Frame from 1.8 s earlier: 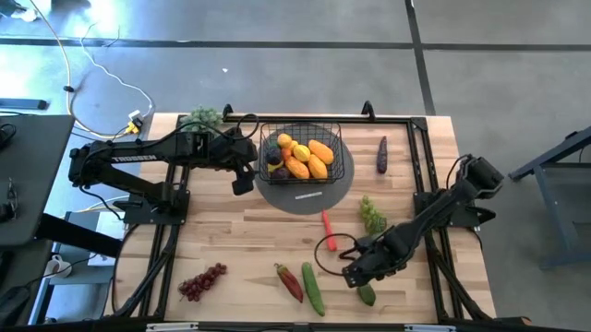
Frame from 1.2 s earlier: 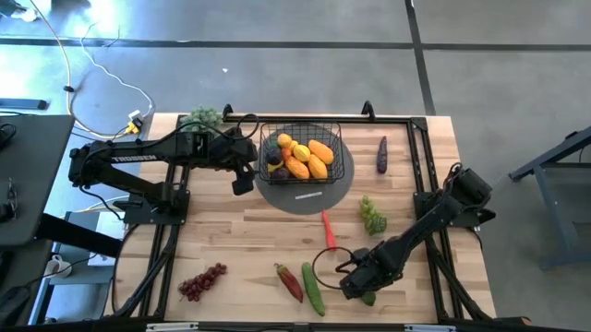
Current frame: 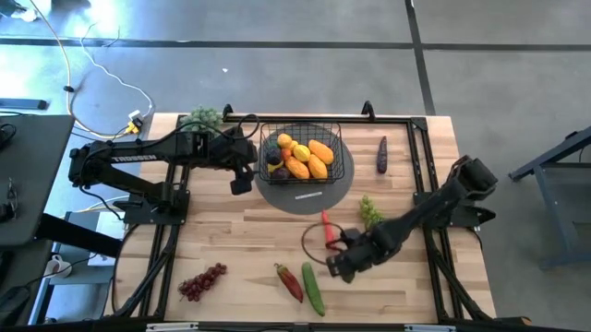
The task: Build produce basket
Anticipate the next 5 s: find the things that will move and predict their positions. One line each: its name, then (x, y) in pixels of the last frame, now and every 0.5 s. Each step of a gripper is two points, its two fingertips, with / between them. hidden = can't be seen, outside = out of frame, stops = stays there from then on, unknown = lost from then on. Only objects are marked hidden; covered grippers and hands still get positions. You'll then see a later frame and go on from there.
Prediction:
green avocado: (347, 270) hidden (310, 169) (310, 137) (306, 138) (302, 139) stops
robot's left gripper: (255, 154)/(258, 171) (254, 151)/(258, 168) (258, 141)/(265, 155) (254, 136)/(264, 148) (253, 134)/(263, 146) (253, 135)/(263, 147) (253, 135)/(264, 147) (252, 135)/(262, 148) (247, 129)/(256, 143) (230, 125)/(238, 139) (231, 134)/(237, 148)
robot's right gripper: (343, 271)/(349, 269) (323, 224)/(329, 222) (310, 171)/(314, 169) (311, 137)/(315, 134) (303, 140)/(306, 134) (300, 143)/(303, 136) (300, 142)/(305, 131) (301, 140)/(308, 130) (301, 133)/(310, 126) (302, 131)/(313, 125) (312, 140)/(325, 134)

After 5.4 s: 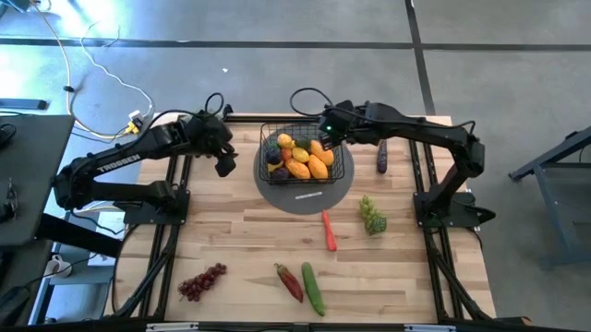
purple eggplant: (382, 155) (382, 155) (382, 155) (382, 155) (382, 155) (382, 155) (382, 154) (381, 153) (380, 152) (371, 132) (351, 114)
robot's left gripper: (230, 141)/(237, 154) (236, 139)/(243, 152) (241, 113)/(251, 125) (233, 99)/(246, 110) (234, 100)/(247, 111) (236, 107)/(248, 119) (238, 113)/(249, 125) stops
robot's right gripper: (334, 133)/(348, 128) (361, 126)/(375, 119) (374, 121)/(386, 112) (393, 114)/(407, 106) (392, 125)/(406, 123) (388, 141)/(401, 142) (377, 150)/(389, 152) (376, 158)/(388, 159) (377, 161)/(382, 161) (366, 142)/(372, 143) (350, 125)/(355, 124)

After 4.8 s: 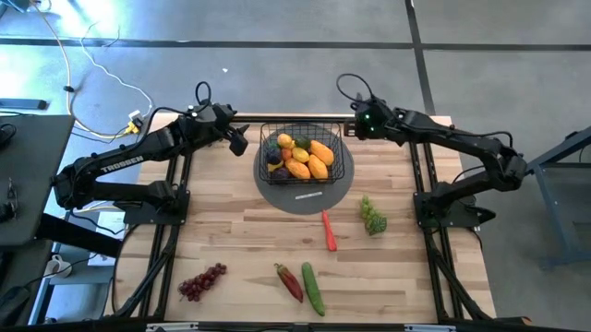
purple eggplant: (362, 113) (335, 117) (317, 127) (314, 146) (311, 158) stops
robot's left gripper: (238, 113)/(249, 125) (238, 113)/(249, 125) (238, 113)/(249, 125) (238, 113)/(249, 125) (240, 115)/(250, 127) (252, 129)/(258, 143) (265, 159)/(263, 176) (270, 186)/(264, 204) (274, 215)/(266, 234) (284, 247)/(274, 264) (286, 259)/(275, 274)
robot's right gripper: (356, 126)/(361, 126) (334, 127)/(340, 126) (315, 144)/(320, 141) (315, 157)/(320, 156) (314, 162)/(326, 158) (309, 152)/(322, 148) (305, 143)/(319, 141) (312, 148)/(325, 142) (313, 163)/(326, 156) stops

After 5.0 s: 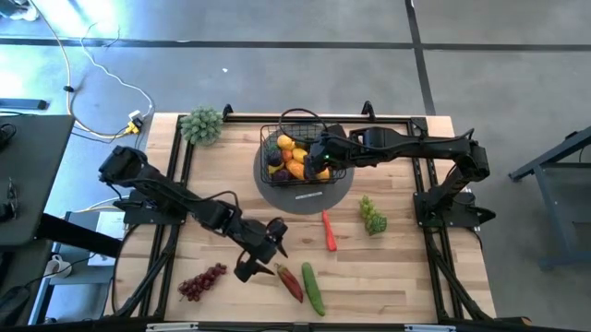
red chili pepper: (289, 282) (289, 282) (289, 282) (290, 282) (291, 282) (287, 276) (279, 252) (282, 209) (285, 159) (290, 130) (298, 126)
robot's left gripper: (286, 259)/(275, 274) (287, 268)/(275, 282) (290, 269)/(279, 282) (289, 269)/(279, 282) (285, 273)/(281, 278) (278, 269)/(276, 272) (270, 248)/(268, 252) (274, 208)/(273, 212) (273, 157)/(274, 161) (279, 133)/(281, 136) (289, 134)/(291, 135)
robot's right gripper: (313, 161)/(328, 156) (314, 160)/(329, 156) (314, 161)/(329, 157) (314, 167)/(329, 163) (314, 169)/(329, 164) (321, 172)/(335, 166) (323, 172)/(337, 164) (326, 173)/(339, 164) (327, 165)/(343, 161) (326, 170)/(342, 169) (326, 172)/(342, 170)

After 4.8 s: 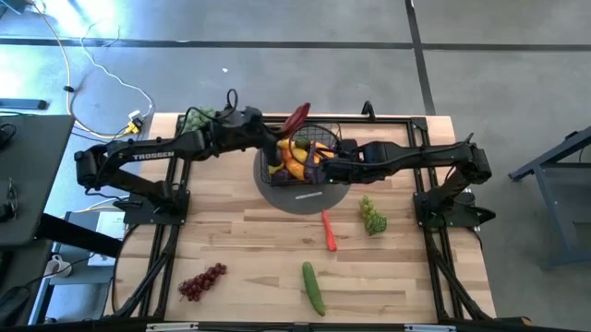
red chili pepper: (295, 121) (303, 134) (311, 146) (313, 156) (329, 155) stops
orange carrot: (329, 231) (329, 231) (329, 231) (329, 231) (329, 231) (329, 231) (329, 231) (329, 231) (329, 231) (319, 219) (315, 189)
robot's left gripper: (285, 130)/(287, 132) (294, 142)/(296, 143) (300, 155)/(303, 157) (301, 155)/(306, 160) (295, 142)/(299, 148) (274, 133)/(278, 142) (252, 123)/(257, 132) (248, 123)/(252, 133) stops
robot's right gripper: (326, 172)/(342, 170) (326, 174)/(342, 172) (326, 174)/(342, 172) (326, 178)/(341, 176) (322, 196)/(338, 194) (320, 218)/(335, 215) (322, 234)/(337, 229) (324, 239)/(338, 234) (326, 240)/(330, 239) (317, 231)/(319, 230) (309, 194)/(311, 193)

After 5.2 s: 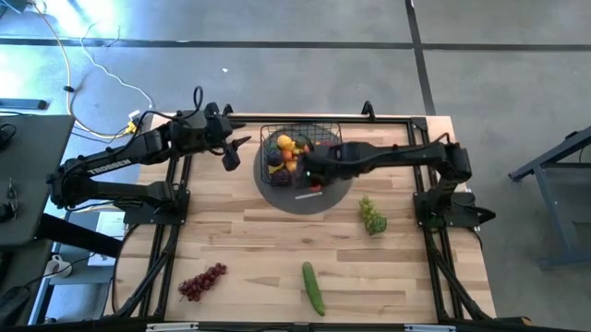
orange carrot: (315, 172) (316, 167) (318, 161) (319, 156) stops
robot's left gripper: (246, 126)/(251, 136) (245, 128)/(249, 138) (242, 124)/(247, 133) (241, 126)/(247, 135) (235, 142)/(242, 153) (223, 180)/(230, 189) (215, 211)/(222, 219) (204, 236)/(213, 246) (200, 262)/(208, 272) (202, 272)/(211, 282) (202, 274)/(210, 282)
robot's right gripper: (309, 179)/(312, 179) (315, 155)/(318, 155) (316, 161)/(319, 160) (313, 158)/(323, 154) (309, 152)/(319, 148) (315, 137)/(324, 131) (318, 138)/(325, 130) stops

